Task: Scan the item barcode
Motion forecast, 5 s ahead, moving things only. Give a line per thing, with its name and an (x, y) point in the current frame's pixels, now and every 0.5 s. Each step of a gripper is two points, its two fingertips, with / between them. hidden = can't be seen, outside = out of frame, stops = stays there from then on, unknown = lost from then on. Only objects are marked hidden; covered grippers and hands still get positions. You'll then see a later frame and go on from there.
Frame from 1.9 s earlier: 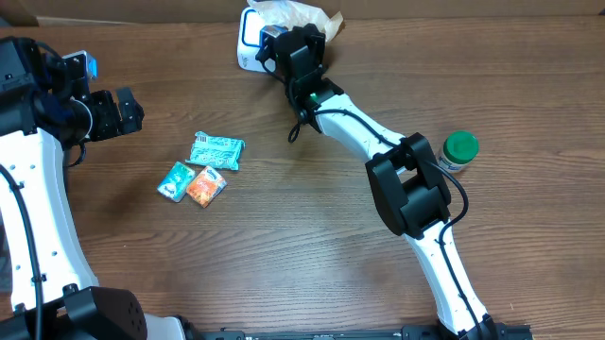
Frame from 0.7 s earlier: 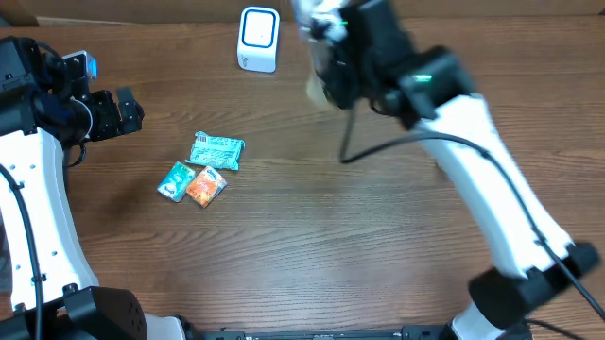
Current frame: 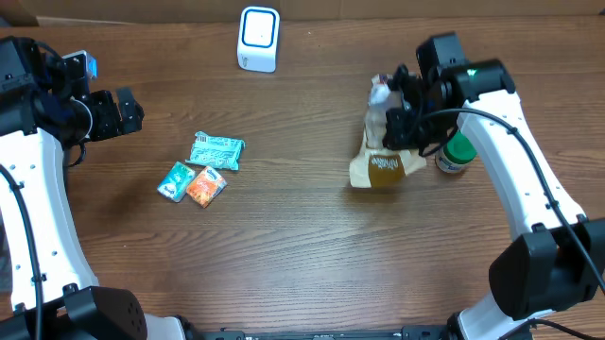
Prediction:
beige and brown snack pouch: (386, 134) (405, 148) (418, 155) stops
teal wipes packet: (216, 151) (216, 151) (216, 151) (216, 151) (216, 151) (216, 151) (221, 152) (241, 155) (262, 158) (274, 163) (279, 170)
robot's right gripper: (387, 144)/(387, 144) (414, 157)/(429, 158) (400, 126)/(424, 129) (325, 112)/(358, 106) (260, 122)/(293, 121) (234, 133)/(261, 133) (225, 148)/(246, 150) (222, 154)/(235, 155) (248, 161)/(249, 161) (301, 170)/(302, 170) (299, 169)/(310, 168)

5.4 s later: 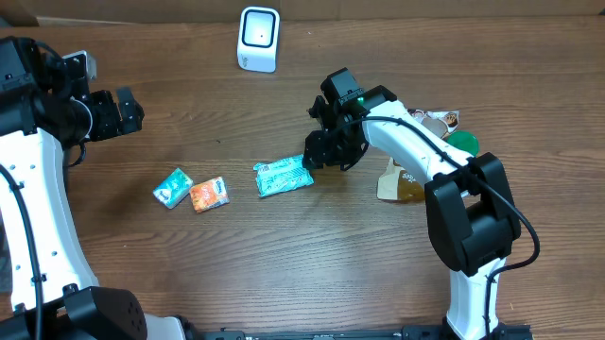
robot's right gripper: (306, 166)/(324, 163) (295, 161)/(313, 157) (300, 160)/(304, 160) (301, 162)/(301, 162) (300, 162)/(300, 162) (298, 164)/(298, 164) (300, 161)/(300, 161) (300, 157)/(300, 157) (308, 152)/(308, 152) (300, 154)/(309, 152) (288, 181)/(291, 180)

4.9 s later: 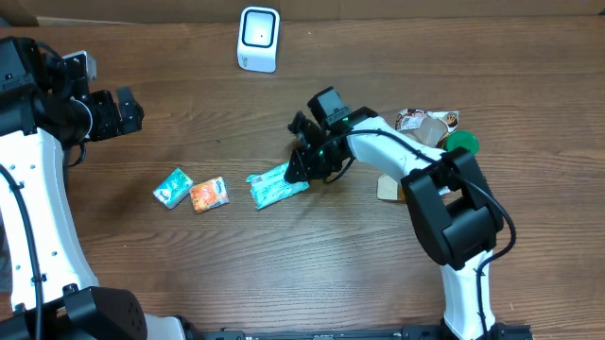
teal wipes packet: (279, 185) (288, 158) (299, 124) (298, 106) hidden hidden (264, 10) (273, 15) (324, 40) (360, 125) (376, 162)
robot's right gripper: (289, 179)/(294, 178) (291, 174)/(291, 174) (326, 125)/(326, 125) (325, 116)/(325, 116) outside outside (272, 8)/(272, 8) (269, 17)/(269, 17) (338, 39)/(338, 39) (374, 137)/(374, 137) (378, 151)/(411, 158)

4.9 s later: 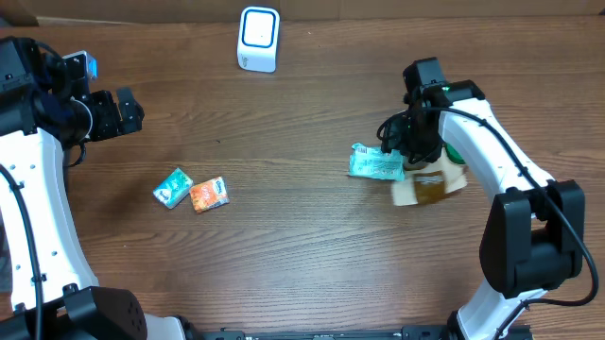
orange tissue pack: (209, 195) (209, 195) (209, 195) (210, 195) (213, 196) (261, 181) (274, 177) (274, 179) (273, 178) (275, 175) (279, 173)
robot's right gripper: (383, 150)/(410, 155) (335, 109)/(369, 115) (240, 164)/(259, 159) (218, 193)/(227, 187) (227, 191)/(227, 191) (277, 174)/(286, 174) (284, 161)/(296, 154) (281, 165)/(289, 157) (282, 171)/(282, 171) (293, 171)/(294, 171) (288, 173)/(298, 171)

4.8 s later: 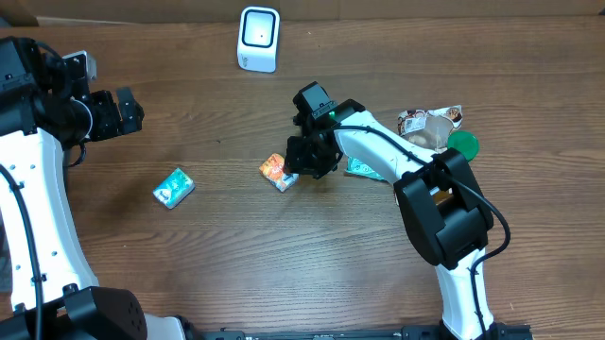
orange tissue pack: (279, 173) (279, 173) (277, 180) (267, 173) (287, 131) (312, 123) (308, 113) (290, 34) (276, 6) (267, 10) hidden
robot's right gripper: (287, 171)/(299, 172) (289, 175)/(295, 172) (288, 183)/(288, 183) (278, 175)/(278, 175) (307, 138)/(307, 138) (328, 131)/(328, 131) (322, 143)/(322, 143) (306, 32)/(306, 32) outside (274, 23)/(274, 23) (265, 25)/(265, 25)

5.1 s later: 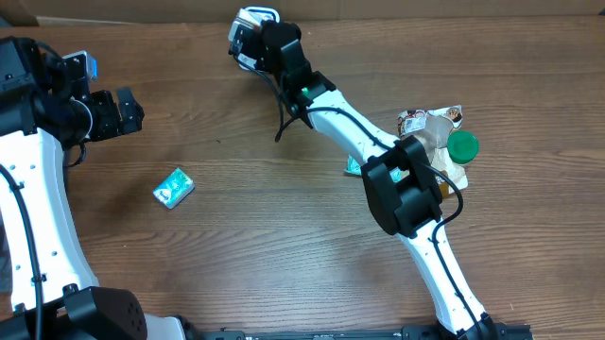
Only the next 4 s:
orange tissue pack: hidden hidden (364, 108) (374, 129) (383, 148) stops
robot's right gripper: (264, 26)/(264, 26) (279, 27)/(279, 27) (357, 90)/(357, 90) (385, 139)/(385, 139) (373, 148)/(405, 153) (298, 115)/(324, 111) (198, 169)/(219, 153) (177, 178)/(195, 158) (182, 179)/(195, 166)

